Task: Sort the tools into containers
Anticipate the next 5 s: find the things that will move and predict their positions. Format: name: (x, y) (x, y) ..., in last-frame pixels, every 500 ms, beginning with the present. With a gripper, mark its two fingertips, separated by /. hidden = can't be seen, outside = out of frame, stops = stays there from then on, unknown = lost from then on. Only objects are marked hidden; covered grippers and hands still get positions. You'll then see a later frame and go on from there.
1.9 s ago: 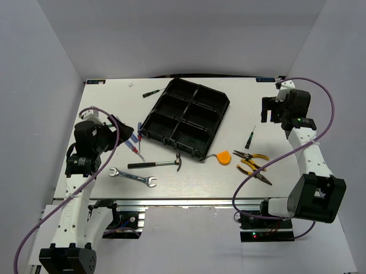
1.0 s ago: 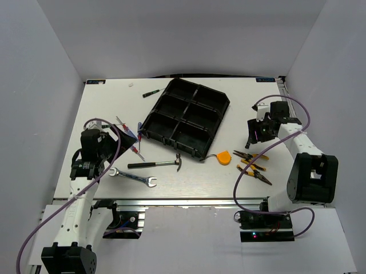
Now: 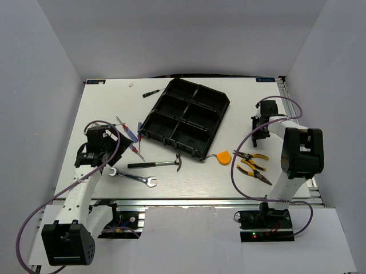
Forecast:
small black and green screwdriver: (254, 136) (233, 96) (209, 88) (208, 98) (210, 101) stops
small black and green screwdriver: (152, 92) (152, 92) (152, 92) (152, 92) (152, 92) (152, 93) (152, 93) (137, 87) (186, 77) (206, 89) (209, 91)
robot's left gripper: (121, 155)/(132, 142) (123, 148)/(135, 136) (125, 133)/(138, 124) (129, 102)/(144, 100) (144, 85)/(155, 91) (146, 92)/(152, 96) (148, 95)/(149, 96) (134, 91)/(136, 91) (183, 79)/(184, 81) (201, 92)/(202, 93) (207, 92)/(208, 94)
robot's right gripper: (254, 138)/(255, 138) (246, 108)/(247, 107) (206, 86)/(207, 85) (207, 101)/(212, 93) (219, 97)/(223, 86) (222, 110)/(224, 100) (224, 109)/(227, 99) (226, 113)/(229, 104) (230, 116)/(233, 106) (236, 115)/(240, 105) (237, 117)/(241, 107)

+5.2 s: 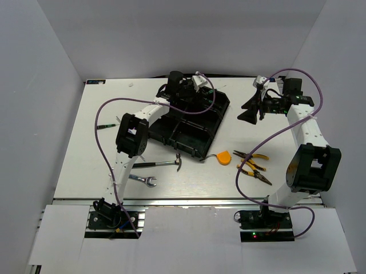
small black and green screwdriver: (210, 91) (209, 97) (210, 104) (210, 104) (210, 104) (210, 104) (210, 104) (210, 104) (210, 104) hidden hidden
small black and green screwdriver: (107, 126) (107, 126) (107, 126) hidden (107, 126) (107, 126) (106, 127) (109, 123) (123, 109) (174, 112) (190, 113)
robot's left gripper: (205, 93)/(206, 95) (202, 94)/(205, 98) (200, 91)/(205, 98) (132, 86)/(146, 81) (106, 135)/(109, 122) (103, 129)/(104, 120) (103, 127)/(103, 126) (96, 131)/(96, 129) (123, 101)/(124, 100) (178, 104)/(179, 103) (189, 105)/(190, 104)
robot's right gripper: (237, 117)/(242, 107) (237, 118)/(241, 109) (237, 119)/(241, 109) (236, 127)/(240, 117) (236, 127)/(242, 117) (236, 129)/(242, 120) (236, 128)/(243, 120) (236, 129)/(242, 120) (220, 121)/(224, 110) (193, 117)/(200, 112) (184, 116)/(192, 112)

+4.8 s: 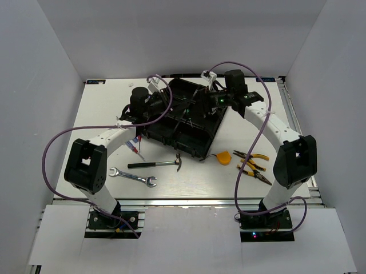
small black and green screwdriver: (188, 114) (192, 113) (202, 109) (210, 98) stops
yellow-handled pliers: (252, 158) (252, 158) (252, 158) (252, 158) (252, 158) (252, 158) (252, 158) (252, 158) (252, 158) (250, 154) (250, 144)
robot's left gripper: (186, 106)/(187, 105) (191, 104)/(192, 104) (185, 104)/(193, 98) (148, 103)/(158, 99) (134, 123)/(147, 116) (134, 128)/(147, 121) (135, 135)/(148, 127) (136, 138)/(149, 132) (135, 139)/(148, 132) stops
robot's right gripper: (186, 115)/(194, 111) (187, 113)/(191, 111) (193, 111)/(194, 110) (207, 92)/(209, 90) (208, 96)/(211, 92) (210, 99)/(219, 86) (232, 145)/(236, 129) (254, 165)/(259, 152) (257, 155)/(259, 145) (257, 155)/(257, 149) (258, 148)/(258, 146)

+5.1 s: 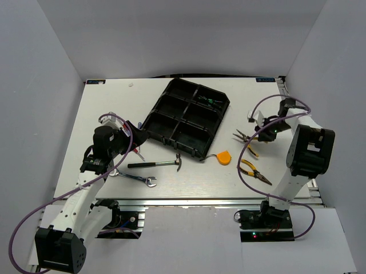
yellow-handled pliers: (250, 141) (219, 117) (210, 115) (208, 122) (205, 121) stops
yellow-handled pliers: (253, 172) (253, 172) (253, 172) (253, 172) (253, 172) (253, 172) (253, 172) (252, 170) (213, 124) (199, 106) (197, 113)
robot's right gripper: (258, 140)/(259, 138) (229, 114)/(229, 112) (218, 109)/(218, 107) (212, 110)/(212, 103) (232, 151)/(233, 142) (243, 166)/(249, 159) (246, 165)/(249, 161) (245, 159)/(246, 158) (207, 103)/(207, 102) (195, 95)/(196, 94) (194, 101)/(197, 96)

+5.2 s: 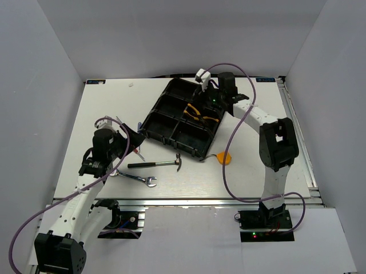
blue and red screwdriver: (133, 148) (133, 148) (133, 148) (132, 148) (129, 145) (153, 127) (188, 137) (194, 141) stops
robot's left gripper: (132, 145)/(144, 136) (132, 140)/(137, 136) (127, 145)/(133, 139) (125, 147)/(130, 143) (121, 146)/(124, 144) (151, 121)/(153, 119) (185, 134)/(187, 132) (185, 135)/(191, 127) (169, 116)/(175, 112) (128, 128)/(136, 123) (124, 134)/(132, 129)
robot's right gripper: (193, 101)/(197, 96) (204, 111)/(207, 101) (224, 133)/(228, 124) (227, 131)/(231, 122) (229, 131)/(233, 122) (230, 133)/(235, 124) (231, 134)/(236, 125) (232, 135)/(237, 126) (233, 137)/(237, 128) (232, 138)/(237, 129) (232, 140)/(236, 131)

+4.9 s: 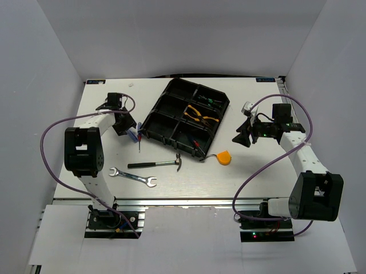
blue and red screwdriver: (128, 131) (126, 132) (130, 132) (153, 121) (180, 127) (187, 131) (189, 136) stops
robot's left gripper: (126, 133)/(134, 128) (125, 135)/(128, 133) (122, 138)/(126, 136) (166, 122)/(169, 120) (186, 128)/(189, 126) (185, 131)/(191, 127) (181, 126)/(190, 122) (131, 119)/(143, 113) (130, 130)/(142, 125) (132, 128)/(141, 125) (133, 129)/(140, 127)

